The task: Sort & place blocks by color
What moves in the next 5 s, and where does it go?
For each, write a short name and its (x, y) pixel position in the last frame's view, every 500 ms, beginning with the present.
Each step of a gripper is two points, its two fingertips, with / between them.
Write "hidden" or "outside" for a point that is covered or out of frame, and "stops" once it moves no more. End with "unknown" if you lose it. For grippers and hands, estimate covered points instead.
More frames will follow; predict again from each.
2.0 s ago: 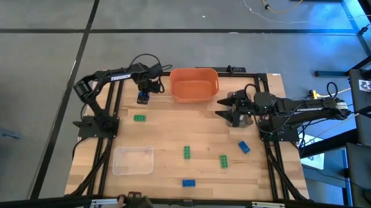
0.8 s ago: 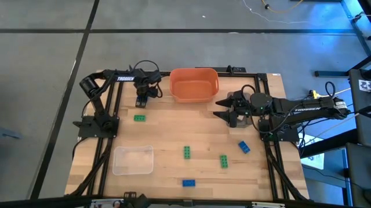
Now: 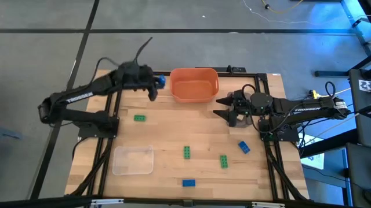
blue toy brick: (161, 81) (171, 96) (172, 102) (151, 144) hidden hidden hidden (141, 160) stops
robot's left gripper: (163, 81)/(165, 85) (173, 95)/(175, 99) (174, 101)/(175, 106) (152, 144)/(152, 149) (137, 159)/(137, 164) (139, 155)/(139, 164) (140, 152)/(140, 164) (141, 151)/(140, 163) (161, 114)/(164, 124) (174, 105)/(174, 114) (173, 107)/(173, 116)

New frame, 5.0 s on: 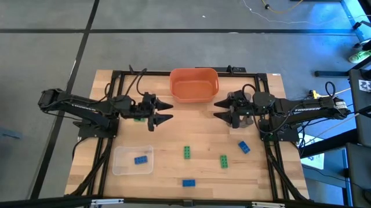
blue toy brick: (244, 147) (244, 147) (244, 147) (236, 143) (217, 133) (197, 122) (189, 121) (184, 121) (184, 120) (184, 119) (169, 112)
robot's left gripper: (173, 107)/(173, 116) (173, 106)/(174, 114) (173, 105)/(174, 113) (173, 105)/(174, 114) (173, 104)/(174, 113) (175, 106)/(176, 115) (189, 116)/(189, 126) (185, 115)/(185, 120) (186, 115)/(185, 122) (185, 115)/(185, 120) (167, 106)/(168, 111)
robot's right gripper: (214, 114)/(214, 105) (223, 130)/(226, 122) (243, 149)/(253, 142) (239, 151)/(250, 145) (238, 150)/(242, 147) (195, 126)/(197, 122) (183, 125)/(184, 120) (183, 125)/(184, 120) (182, 124)/(183, 119) (183, 124)/(183, 119) (203, 126)/(206, 114)

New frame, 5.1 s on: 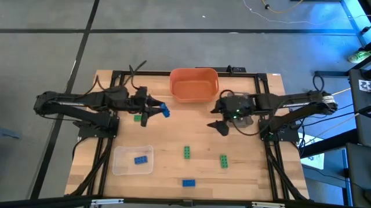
blue toy brick: (165, 110) (161, 110) (161, 110) (161, 113) (160, 115) (159, 118) (158, 122) (156, 128) (153, 140) (153, 139) hidden
robot's left gripper: (165, 105)/(165, 109) (161, 105)/(161, 109) (160, 105)/(161, 109) (160, 105)/(161, 110) (160, 107)/(161, 111) (160, 112)/(160, 117) (160, 113)/(160, 118) (155, 125)/(155, 129) (147, 145)/(147, 149) (160, 130)/(161, 134) (136, 150)/(136, 155)
robot's right gripper: (207, 126)/(211, 114) (214, 121)/(216, 111) (214, 122)/(216, 112) (214, 122)/(216, 112) (214, 122)/(216, 112) (214, 123)/(216, 113) stops

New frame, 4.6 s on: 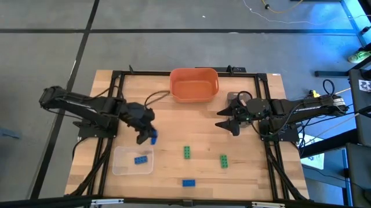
blue toy brick: (154, 137) hidden (128, 157) stops
green toy brick: hidden (140, 118) (140, 118) (140, 118) (140, 118) (140, 118) (140, 118) (140, 118) (140, 118) (140, 118) (152, 107)
robot's left gripper: (157, 133)/(157, 137) (135, 153)/(135, 158) (135, 155)/(135, 162) (139, 151)/(139, 162) (163, 104)/(165, 114) (167, 110)/(167, 119) (143, 114)/(141, 124) (141, 115)/(138, 124) (136, 115)/(134, 124) (139, 116)/(137, 122) (149, 109)/(149, 113)

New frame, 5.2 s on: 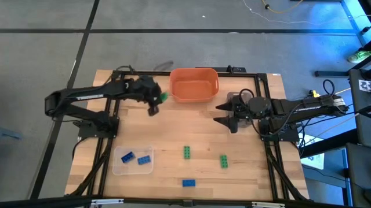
green toy brick: (163, 97) (180, 102) (181, 104) (182, 102) (185, 91) (192, 87) (191, 92) stops
robot's left gripper: (161, 98)/(162, 103) (181, 103)/(182, 108) (184, 106)/(184, 111) (184, 106)/(184, 111) (186, 86)/(188, 90) (190, 89)/(192, 92) (187, 87)/(191, 93) (189, 77)/(193, 84) (177, 96)/(179, 105) (168, 98)/(168, 107) (161, 90)/(162, 99)
robot's right gripper: (214, 119)/(216, 108) (212, 113)/(215, 101) (212, 113)/(215, 101) (212, 113)/(215, 101) (212, 113)/(215, 101) (212, 113)/(215, 102) (212, 113)/(215, 102) (212, 113)/(215, 102) (212, 113)/(215, 102) (211, 120)/(212, 111) (221, 164)/(232, 159)

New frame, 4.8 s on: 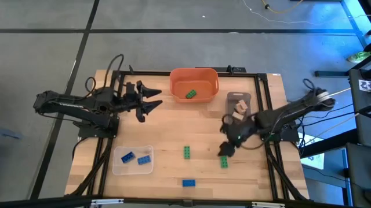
green toy brick: (224, 161) hidden hidden hidden (203, 131) (201, 122) (201, 108) (201, 80) hidden hidden (205, 96)
robot's left gripper: (162, 91)/(163, 101) (161, 90)/(162, 99) (161, 90)/(162, 99) (161, 92)/(162, 101) (161, 91)/(162, 100) (163, 100)/(162, 108) stops
robot's right gripper: (218, 154)/(223, 147) (218, 165)/(231, 163) (223, 164)/(230, 162) (231, 156)/(235, 152) (208, 147)/(208, 143) (200, 129)/(199, 123) (197, 111)/(198, 107) (200, 88)/(204, 86) (198, 92)/(205, 89) (193, 93)/(203, 86) (200, 122)/(201, 110)

